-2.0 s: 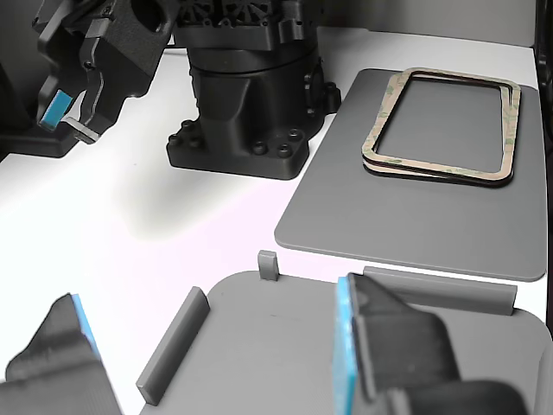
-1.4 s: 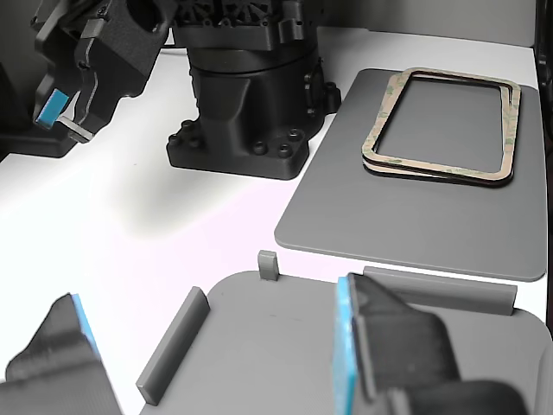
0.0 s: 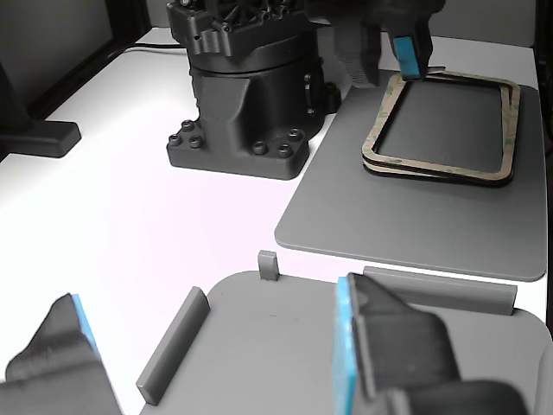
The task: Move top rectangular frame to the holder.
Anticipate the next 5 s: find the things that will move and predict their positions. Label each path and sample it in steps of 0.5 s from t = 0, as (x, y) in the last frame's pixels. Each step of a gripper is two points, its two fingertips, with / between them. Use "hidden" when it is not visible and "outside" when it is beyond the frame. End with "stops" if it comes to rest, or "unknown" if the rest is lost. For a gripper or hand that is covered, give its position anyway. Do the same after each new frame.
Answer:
rectangular frame with tan backing: (449, 122) (449, 122) (449, 122) (449, 122) (449, 122) (449, 122) (449, 122) (452, 121) (454, 121) (462, 118) (480, 113)
left black gripper: (366, 86)/(413, 80) (415, 120)/(446, 106) (464, 153)/(480, 133) (467, 166)/(480, 143) (460, 173)/(473, 150) (454, 179)/(467, 155) (455, 181)/(467, 159) (455, 180)/(464, 163) (455, 179)/(461, 166) (446, 171)/(453, 162) (425, 154)/(437, 147)

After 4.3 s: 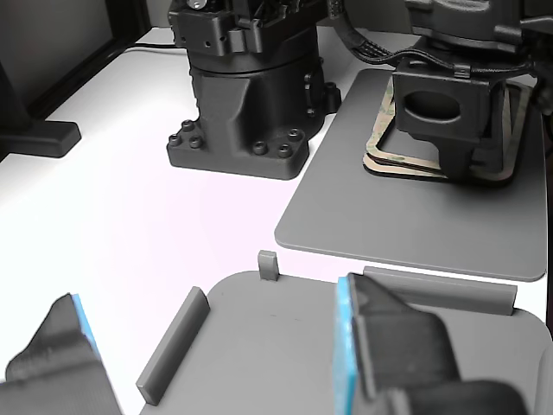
rectangular frame with tan backing: (455, 120) (473, 115) (490, 110) (508, 105) (446, 204) (401, 281) (380, 326) (362, 362) (359, 365) (356, 368) (354, 372)
left black gripper: (455, 178)/(459, 169) (434, 161)/(444, 153) (413, 144)/(428, 138) (392, 126)/(413, 123) (267, 211)/(288, 211) (183, 278)/(205, 282) (162, 321)/(184, 326) (144, 356)/(168, 361) (145, 359)/(168, 364) (146, 362)/(168, 368) (144, 363)/(169, 370)

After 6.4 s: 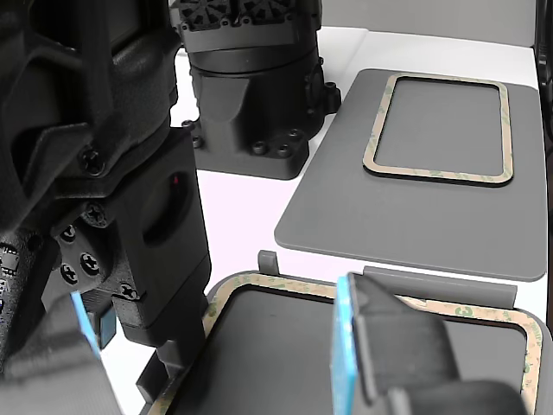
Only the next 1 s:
left black gripper: (99, 348)/(177, 373) (25, 280)/(96, 306) outside

